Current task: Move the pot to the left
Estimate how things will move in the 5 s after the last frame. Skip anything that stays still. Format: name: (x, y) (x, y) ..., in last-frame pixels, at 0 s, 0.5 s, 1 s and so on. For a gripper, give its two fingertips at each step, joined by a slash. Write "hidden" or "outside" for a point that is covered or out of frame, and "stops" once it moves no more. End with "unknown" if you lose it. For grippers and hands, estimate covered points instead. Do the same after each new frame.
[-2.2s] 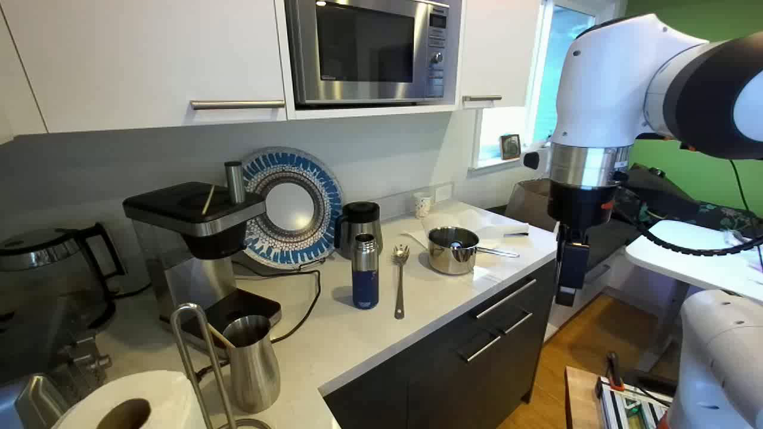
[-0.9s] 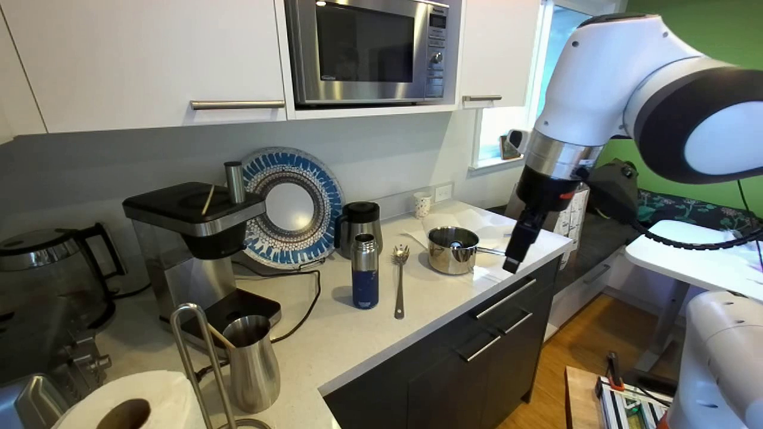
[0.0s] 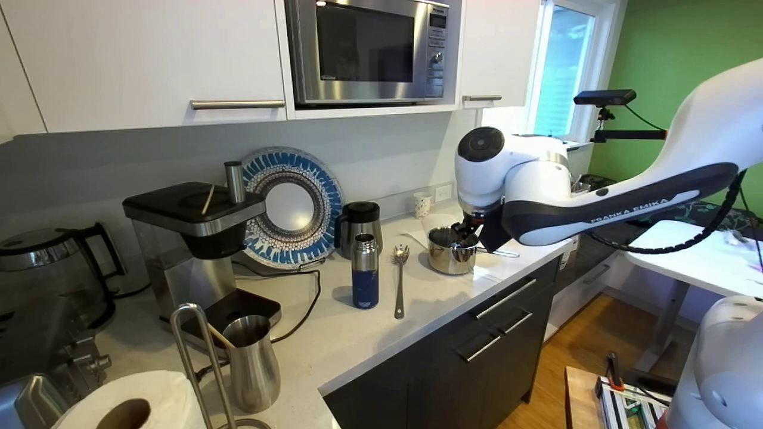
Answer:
gripper: (493, 220)/(465, 240) (498, 226)/(471, 246) (502, 224)/(476, 245) (507, 230)/(485, 253) (501, 233)/(481, 256) (499, 236)/(483, 260) (496, 237)/(483, 261) (497, 234)/(484, 258) (494, 228)/(486, 253) (490, 233)/(485, 257) (493, 240)/(491, 251)

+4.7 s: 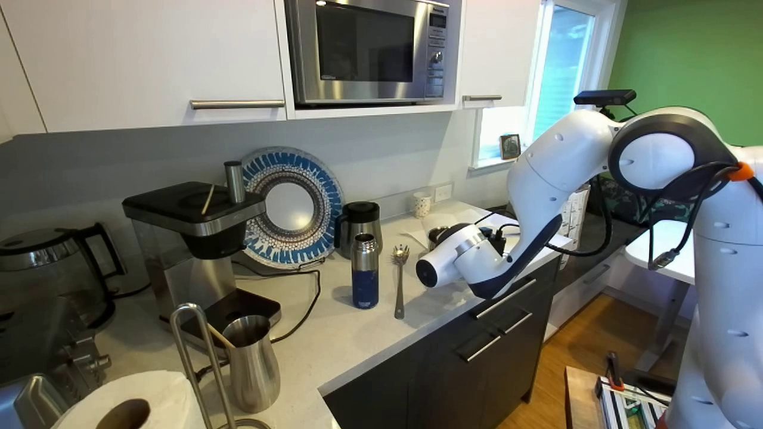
gripper: (491, 235)/(487, 255) (493, 243)/(492, 249) (493, 247)/(492, 250) (491, 242)/(490, 253) (489, 243)/(489, 252) (489, 248)/(489, 250) (489, 249)/(489, 251) stops

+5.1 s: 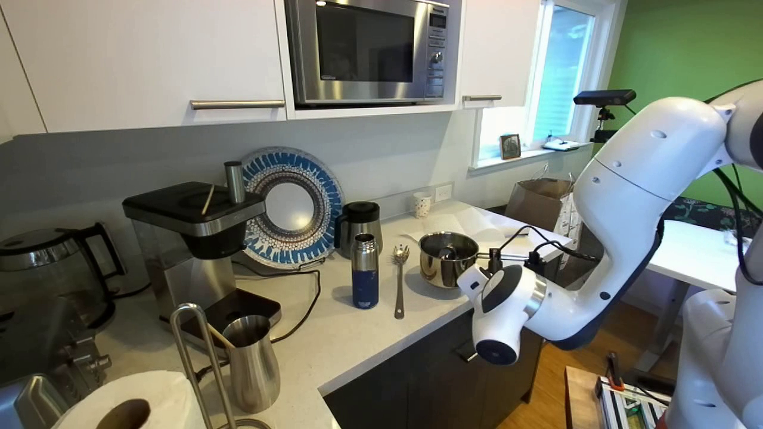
stainless steel pot: (451, 259) (415, 272) (410, 276) (413, 275) (415, 274) (414, 274) (414, 273) (414, 271) (414, 269) (429, 269) (429, 269)
gripper: (493, 253)/(493, 254) (456, 257)/(456, 258) (451, 257)/(451, 258) (452, 258)/(452, 259) (456, 257)/(456, 258) (454, 256)/(455, 258) (459, 252)/(459, 254) (456, 254)/(456, 255) (456, 254)/(456, 256) (471, 259)/(471, 261) (471, 259)/(471, 261)

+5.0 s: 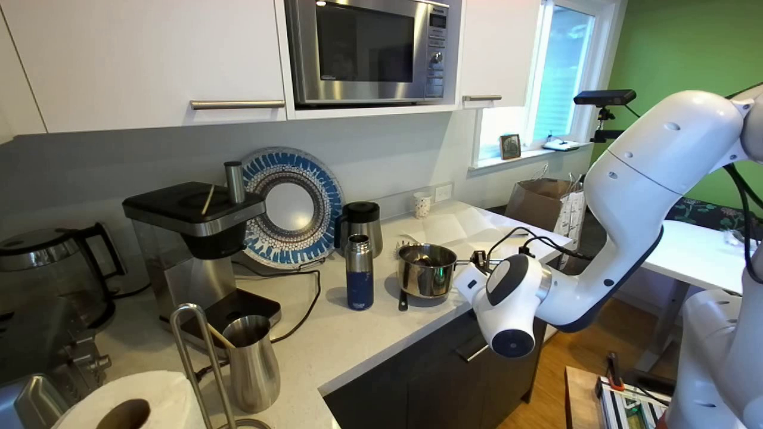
stainless steel pot: (429, 269) (436, 263) (424, 269) (402, 294) (377, 327) (359, 346) (346, 360) (339, 367) (335, 374) (331, 382) (328, 391)
gripper: (471, 259)/(471, 261) (483, 253)/(483, 255) (471, 258)/(471, 260) (453, 277)/(453, 279) (429, 298)/(429, 300) (411, 310)/(411, 311) (397, 319)/(397, 320) (388, 322)/(388, 324) (382, 324)/(382, 326) (375, 330)/(375, 332) (373, 333)/(374, 335)

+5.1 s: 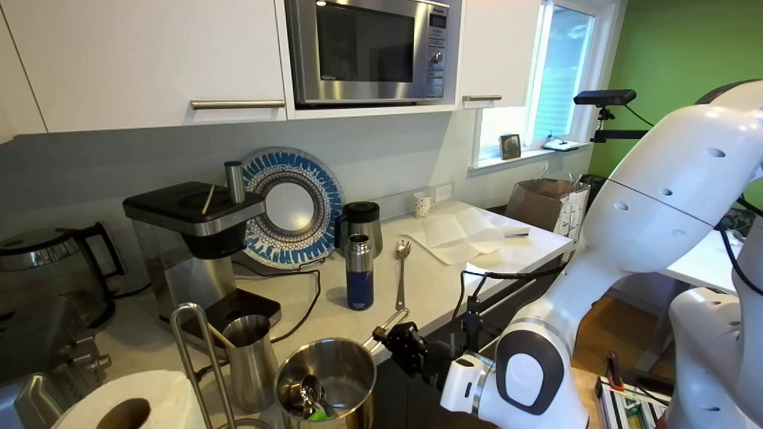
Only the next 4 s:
stainless steel pot: (328, 391) (321, 423) (373, 419) hidden hidden hidden hidden hidden hidden
gripper: (374, 334)/(374, 336) (361, 373)/(361, 375) outside outside outside outside outside (341, 420)/outside (367, 368)/(370, 404)

